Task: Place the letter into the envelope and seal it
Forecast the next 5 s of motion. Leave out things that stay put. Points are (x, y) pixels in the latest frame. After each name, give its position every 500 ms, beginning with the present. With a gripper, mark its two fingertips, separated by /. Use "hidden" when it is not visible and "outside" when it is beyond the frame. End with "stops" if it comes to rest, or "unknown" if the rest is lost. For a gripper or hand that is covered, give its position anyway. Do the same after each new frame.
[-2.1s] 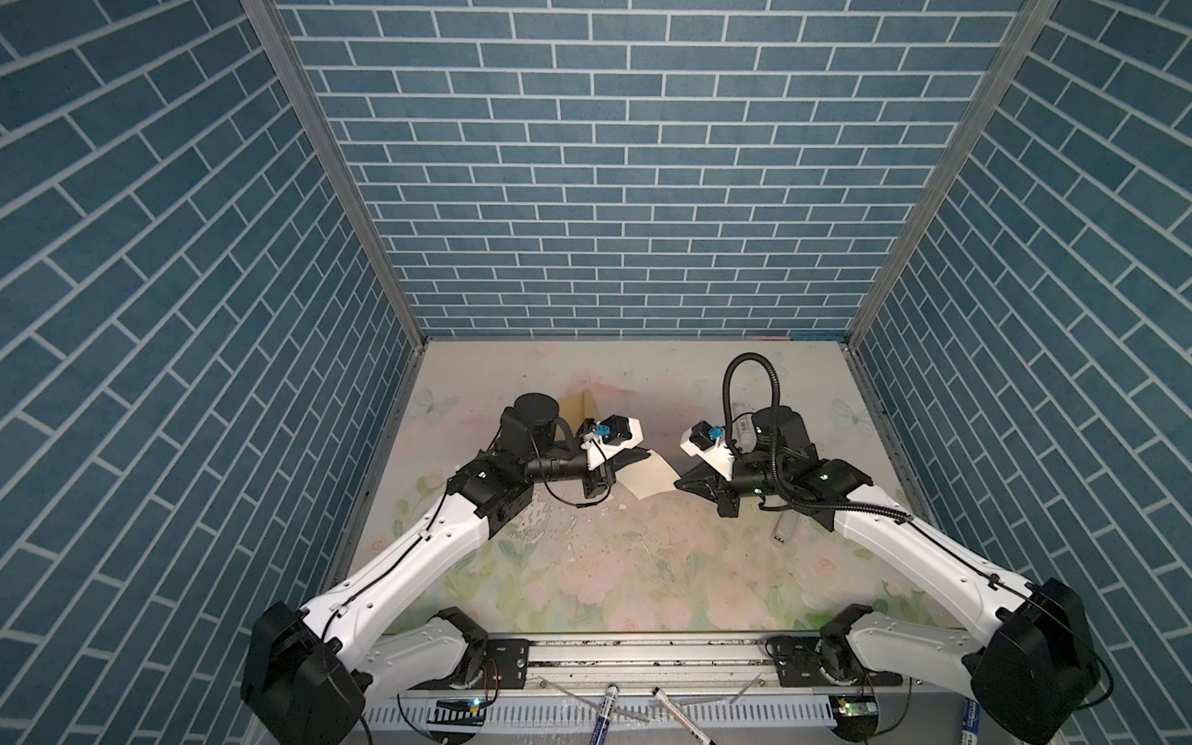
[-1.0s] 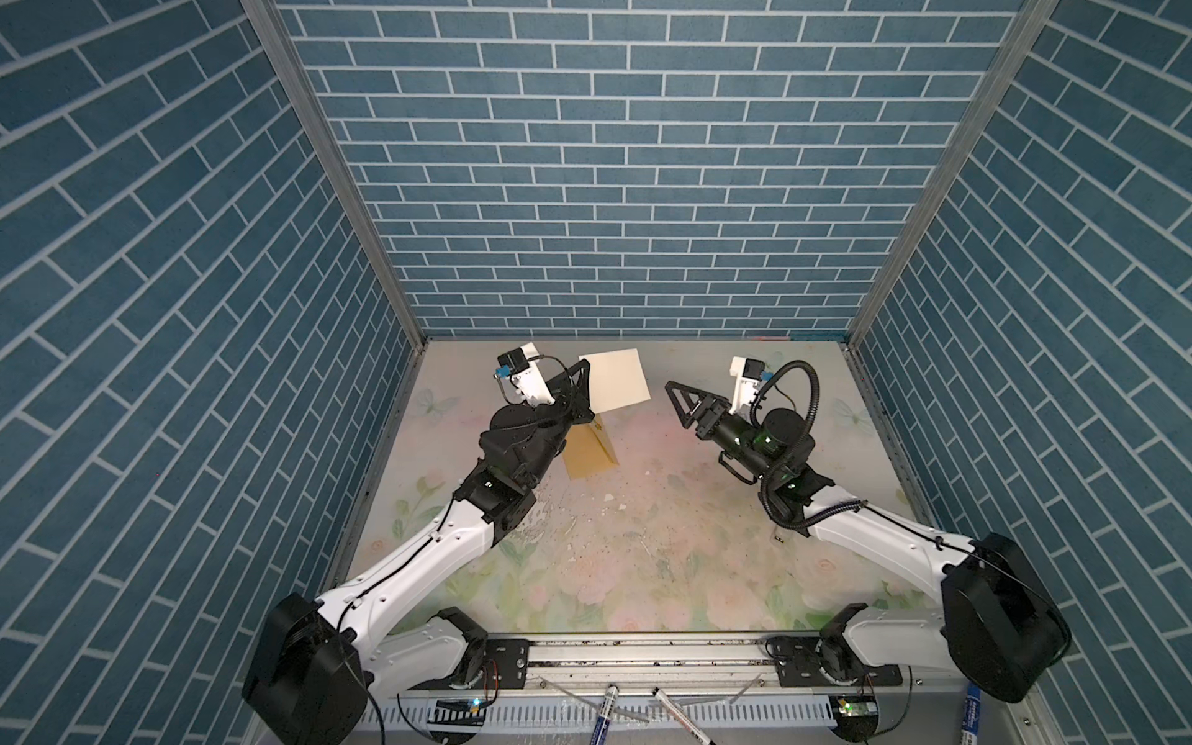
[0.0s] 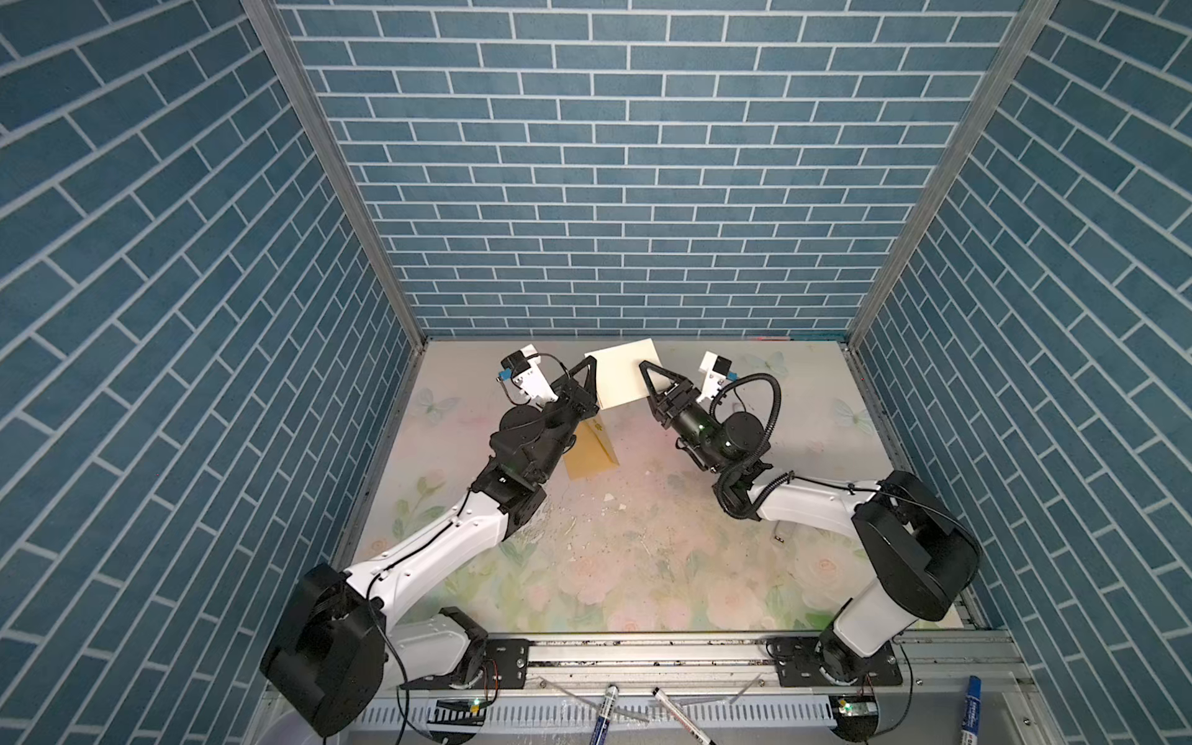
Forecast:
white folded letter: (626, 372) (643, 380) (659, 387) (656, 415) (654, 435) (655, 422) (657, 408) (682, 410) (716, 418) stops
robot's left gripper: (593, 359)/(593, 359) (593, 370)/(600, 367) (576, 367)/(606, 377) (619, 385)/(636, 408) (642, 400)/(645, 407) (643, 393)/(643, 394) (636, 380)/(637, 381) (596, 379)/(620, 383) (573, 429)/(608, 419) (584, 433)/(608, 423) (596, 424)/(597, 423)
robot's right gripper: (643, 364)/(641, 372) (642, 370)/(642, 370) (666, 379)/(667, 378) (657, 424)/(657, 423) (655, 426)/(655, 425) (655, 418)/(658, 410) (662, 397)/(662, 396) (681, 400)/(682, 400) (726, 418)/(727, 418) stops

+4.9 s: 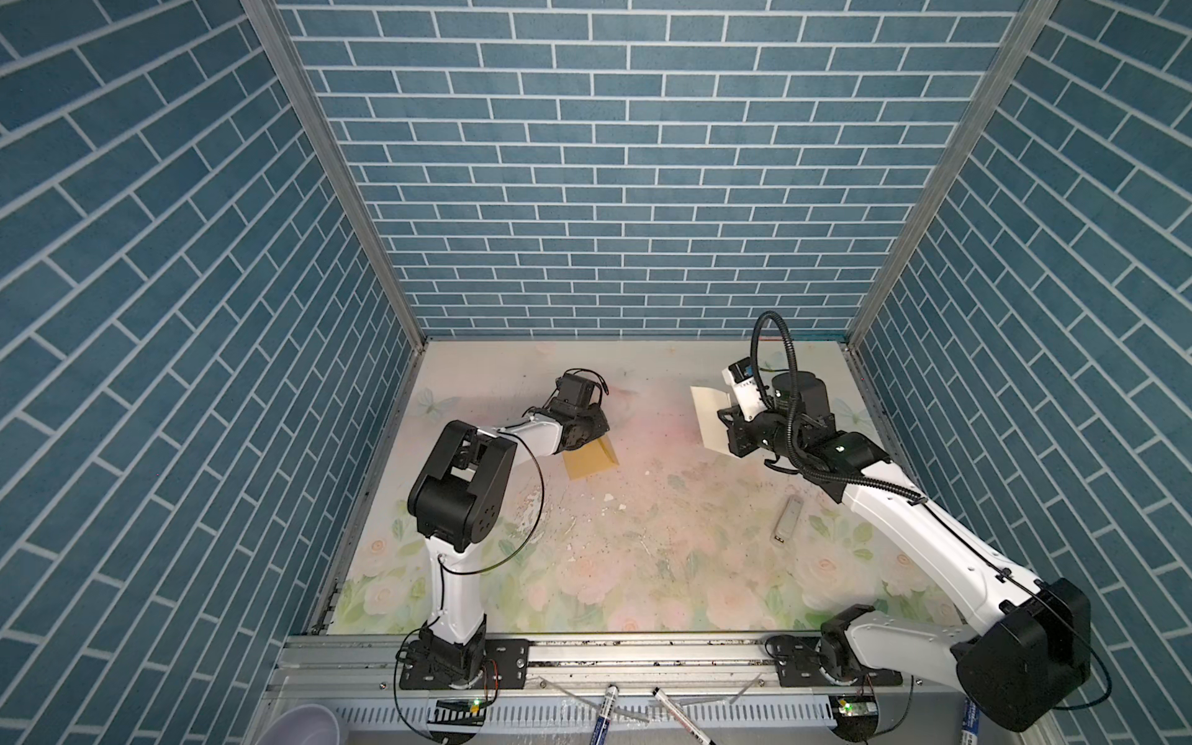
white folded letter: (715, 421) (715, 419) (717, 419) (710, 425) (664, 437) (618, 449) (606, 458) (605, 462) (615, 452) (629, 445) (644, 449)
brown envelope: (585, 438) (574, 441) (593, 481) (605, 486) stops
robot's left gripper: (594, 426)/(600, 423) (583, 417)/(585, 417) (610, 464)/(611, 463) (616, 470)/(636, 465) (566, 440)/(601, 425) (577, 445)/(581, 443) stops
robot's right gripper: (720, 413)/(721, 413) (721, 413)/(721, 413) (721, 412)/(722, 412) (724, 415)/(725, 415) (679, 422)/(679, 422) (618, 440)/(619, 440) (606, 451)/(606, 450) (603, 457)/(604, 456) (615, 445)/(616, 445) (630, 434)/(631, 433) (648, 439)/(649, 438)

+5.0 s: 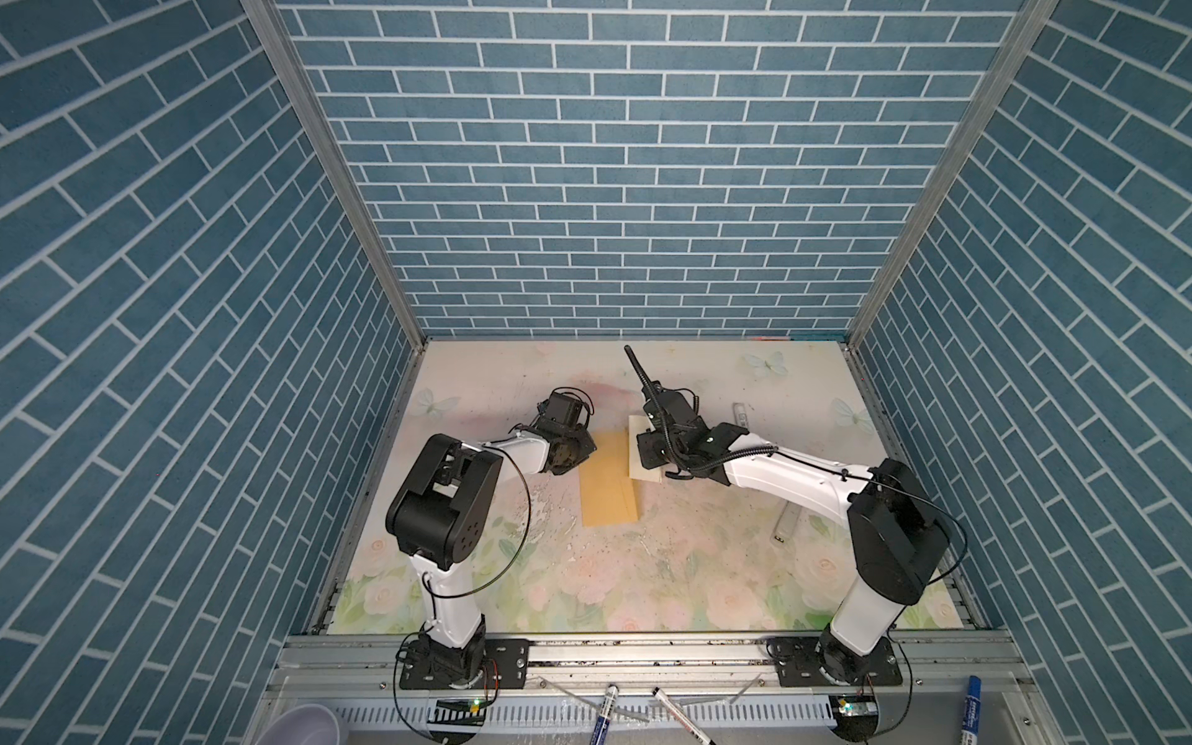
white folded letter: (644, 449) (658, 449) (658, 456) (652, 462) (646, 470) (639, 474) (633, 474) (624, 472) stops
robot's right gripper: (648, 439)/(649, 438) (663, 438)/(664, 437) (666, 446)/(667, 446) (659, 452)/(660, 452) (654, 461)/(655, 461) (648, 466)/(649, 466) (640, 468)/(641, 468) (630, 465)/(630, 465) (621, 463)/(622, 463) (623, 461)/(634, 462) (633, 458)/(648, 460)

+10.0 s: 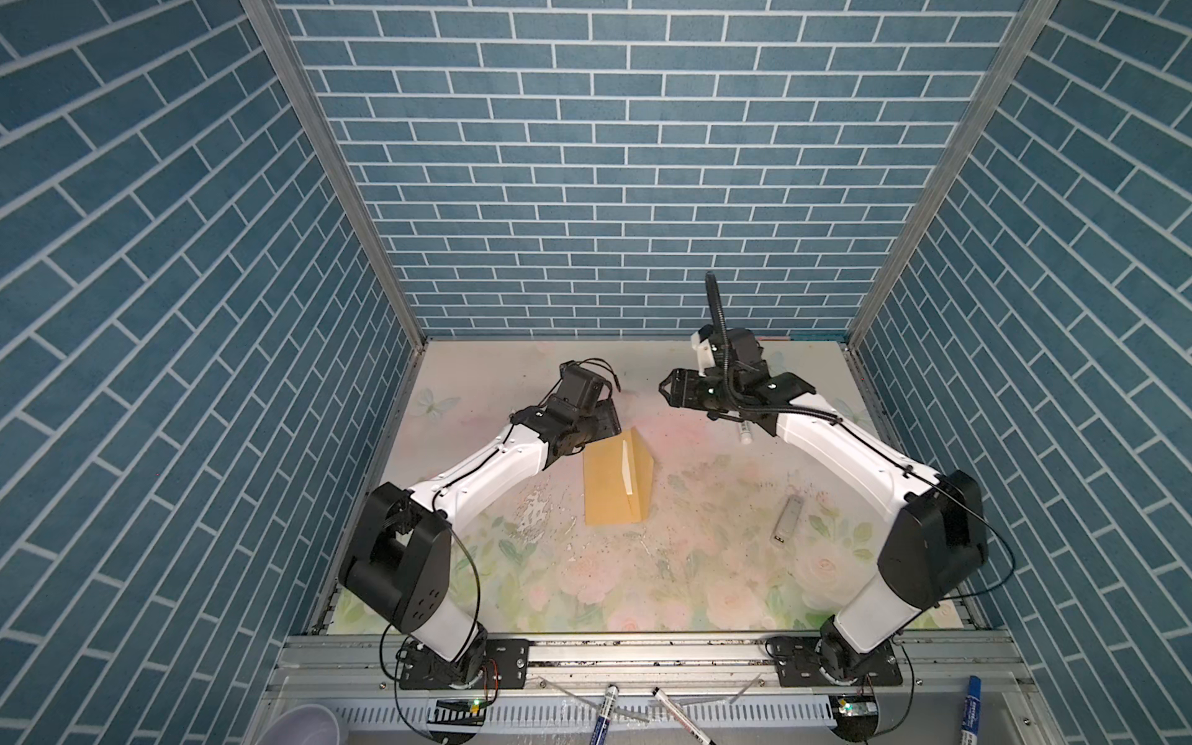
white folded letter: (615, 467) (615, 467) (615, 467) (615, 460) hidden hidden (661, 466) stops
brown envelope: (618, 477) (618, 477) (614, 476) (612, 465) (633, 449) (651, 459) (656, 467) stops
robot's left gripper: (586, 425)/(617, 416) (638, 443)/(677, 447) (635, 462)/(658, 468) (642, 444)/(643, 444) (647, 429)/(647, 431) (660, 462)/(660, 463) (665, 482)/(665, 484) (666, 462)/(672, 487) (653, 435)/(678, 465) (668, 465)/(675, 472) (676, 479)/(677, 480)
robot's right gripper: (662, 388)/(690, 391) (736, 401)/(781, 409) (734, 406)/(777, 414) (734, 414)/(776, 422) (748, 410)/(791, 417) (751, 412)/(794, 419) (747, 416)/(792, 423) (749, 415)/(793, 424) (735, 417)/(768, 423) (703, 443)/(709, 444) (697, 456)/(698, 456)

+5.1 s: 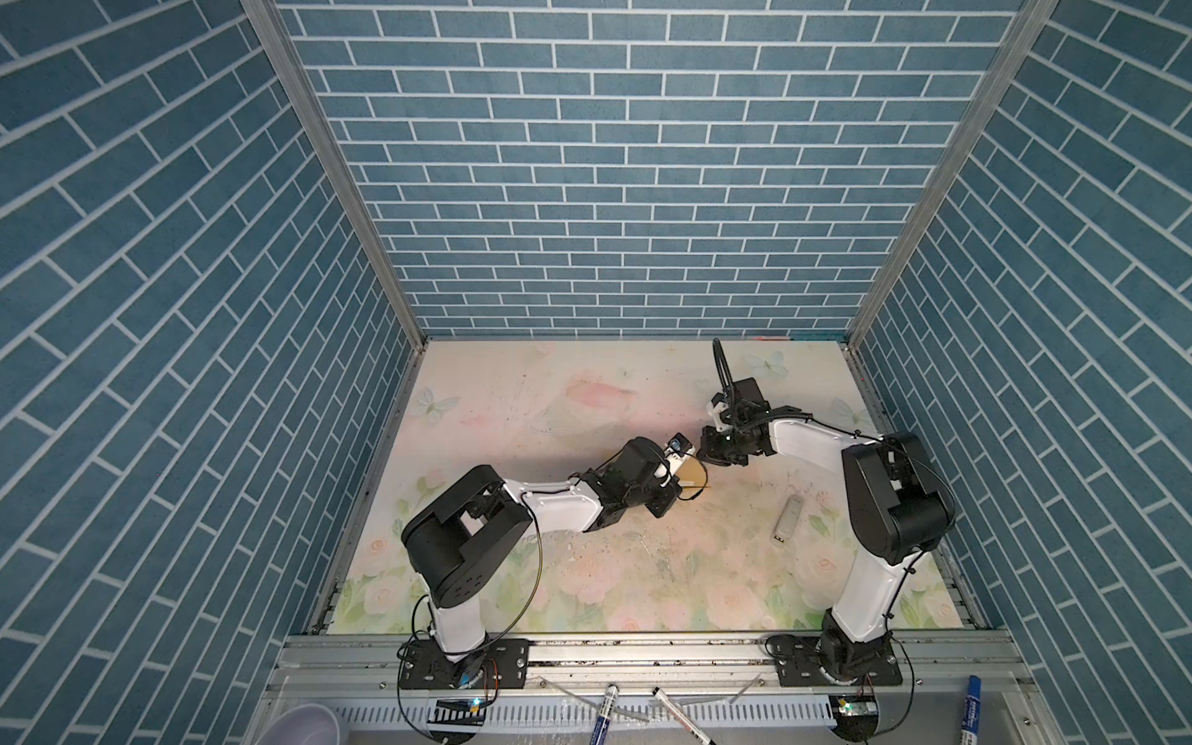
white glue stick: hidden hidden hidden hidden hidden (743, 425) (743, 425) (743, 425) (744, 413) (727, 386) (691, 363)
robot's left gripper: (677, 480)/(678, 481) (676, 493)/(676, 494) (670, 502)/(671, 503) (666, 505)/(667, 506) (665, 494)/(666, 494) (663, 436)/(681, 454) (633, 414)/(674, 444) (624, 417)/(667, 444) (621, 418)/(665, 441) (624, 410)/(667, 420) (648, 399)/(685, 410)
robot's right gripper: (697, 457)/(698, 458) (696, 462)/(697, 462) (696, 464)/(697, 464) (696, 462)/(696, 462) (691, 444)/(698, 446) (722, 393)/(751, 394) (728, 407)/(757, 406) (734, 424)/(752, 424) (737, 424)/(746, 424) (729, 363)/(738, 365) (686, 360)/(692, 361)

